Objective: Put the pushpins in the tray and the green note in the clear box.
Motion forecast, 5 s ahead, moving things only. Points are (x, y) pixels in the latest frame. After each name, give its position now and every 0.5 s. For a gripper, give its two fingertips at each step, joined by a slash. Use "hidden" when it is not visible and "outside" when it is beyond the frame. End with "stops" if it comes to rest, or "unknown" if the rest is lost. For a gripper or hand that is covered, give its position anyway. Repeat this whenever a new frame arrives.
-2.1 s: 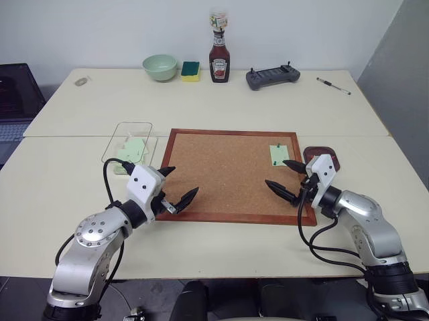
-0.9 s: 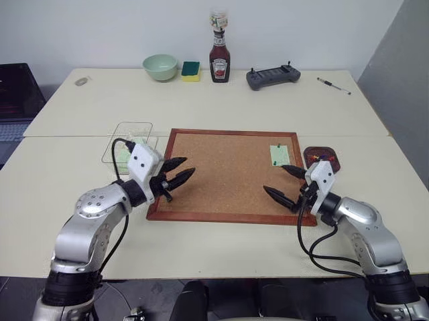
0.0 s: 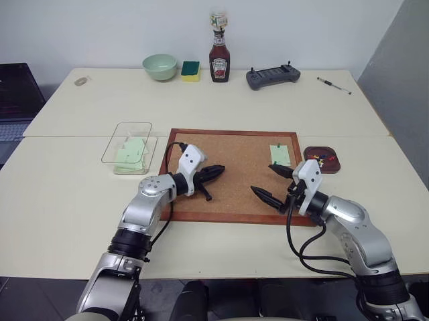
green paper note: (280, 155) (280, 155) (282, 156) (282, 156) (282, 156) (282, 156) (284, 157) (286, 158) stops
left gripper: (225, 167)/(225, 169) (225, 169)/(225, 171) (227, 170)/(227, 172) (227, 170)/(227, 172) (227, 171)/(227, 173) (228, 172)/(228, 174) (228, 174)/(228, 176) stops
right gripper: (268, 166)/(251, 187) (270, 150)/(251, 168) (278, 137)/(259, 147) (283, 139)/(268, 146) (284, 143)/(276, 149) (283, 143)/(279, 145) (284, 133)/(282, 135) (302, 128)/(300, 130) (322, 159)/(318, 162) (322, 158)/(308, 167) (309, 162)/(289, 173)

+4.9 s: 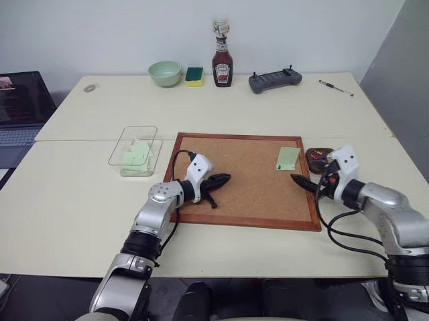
green paper note: (288, 159) (289, 159) (288, 160) (287, 166) stops
right gripper: (312, 162)/(290, 175) (299, 158)/(284, 169) (294, 164)/(290, 167) (292, 162)/(291, 165) (295, 160)/(289, 165) (303, 167)/(297, 172) (301, 166)/(294, 173) (298, 161)/(289, 170) (297, 160)/(290, 167) (303, 170)/(298, 176) (291, 174)/(283, 187)

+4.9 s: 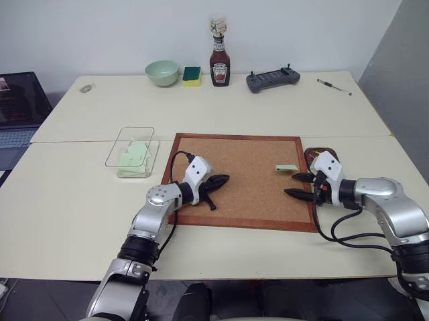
green paper note: (286, 168) (286, 162) (286, 159) (286, 164) stops
pale pushpin: (290, 168) (290, 167) (290, 167) (290, 166) (292, 164) (304, 163) (319, 163) (321, 165) (320, 165) hidden hidden
right gripper: (292, 177)/(284, 190) (289, 162)/(280, 175) (291, 160)/(283, 172) (290, 163)/(287, 168) (291, 162)/(290, 164) (304, 161)/(303, 163) (320, 161)/(318, 163) (324, 159)/(319, 165) (322, 165)/(312, 174) (293, 172)/(284, 184) (281, 166)/(273, 177)

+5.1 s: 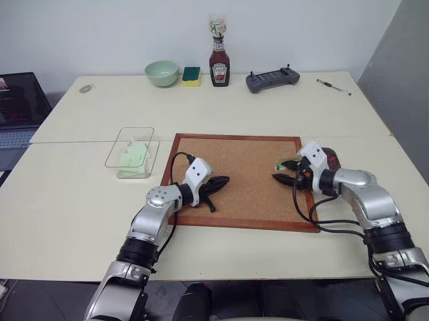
green paper note: (286, 164) (282, 156) (286, 161) (283, 163) (279, 164) (274, 166) (270, 169) (268, 169) (266, 169) (264, 171) (255, 169)
green pushpin: (278, 168) (278, 168) (278, 168) (274, 169) (269, 169) (263, 170) (259, 172) hidden hidden hidden (258, 166)
left gripper: (229, 177)/(229, 179) (229, 177)/(229, 179) (229, 177)/(229, 179) (232, 170)/(235, 176) (236, 162)/(242, 173) (242, 154)/(252, 172) (250, 149)/(261, 175) (259, 150)/(267, 173) (271, 154)/(273, 170) (264, 165)/(265, 171) (251, 166)/(251, 168)
right gripper: (280, 164)/(271, 175) (282, 161)/(273, 172) (277, 165)/(276, 167) (273, 166)/(271, 168) (268, 167)/(266, 170) (263, 168)/(261, 171) (259, 171)/(258, 173) (257, 172)/(256, 174) (255, 173)/(255, 175) (254, 174)/(254, 176) (257, 164)/(256, 168)

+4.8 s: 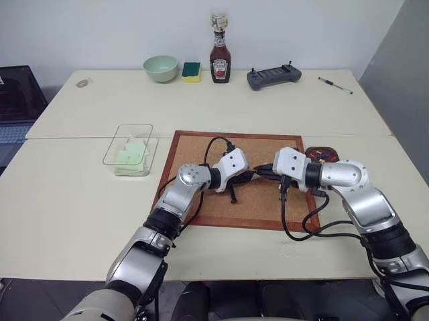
green paper note: (259, 172) (250, 165) (248, 156) (249, 155) (247, 151) (234, 135) (188, 134) (134, 136) (125, 141) (132, 145) hidden
green pushpin: (256, 170) (262, 160) hidden hidden (312, 162) (310, 161) hidden hidden hidden hidden hidden
left gripper: (255, 173)/(255, 175) (245, 157)/(245, 159) (242, 147)/(242, 149) (243, 146)/(243, 148) (241, 143)/(241, 145) (227, 127)/(228, 129) (180, 127)/(182, 129) (125, 129)/(127, 131) (121, 128)/(130, 133) (134, 122)/(156, 132) (158, 128)/(181, 142)
right gripper: (254, 168)/(254, 172) (261, 159)/(260, 162) (306, 150)/(305, 152) (313, 155)/(310, 159) (321, 150)/(314, 160) (333, 122)/(314, 143) (290, 125)/(276, 151) (234, 136)/(228, 166) (229, 140)/(223, 169) (240, 141)/(231, 168) (258, 144)/(246, 170)

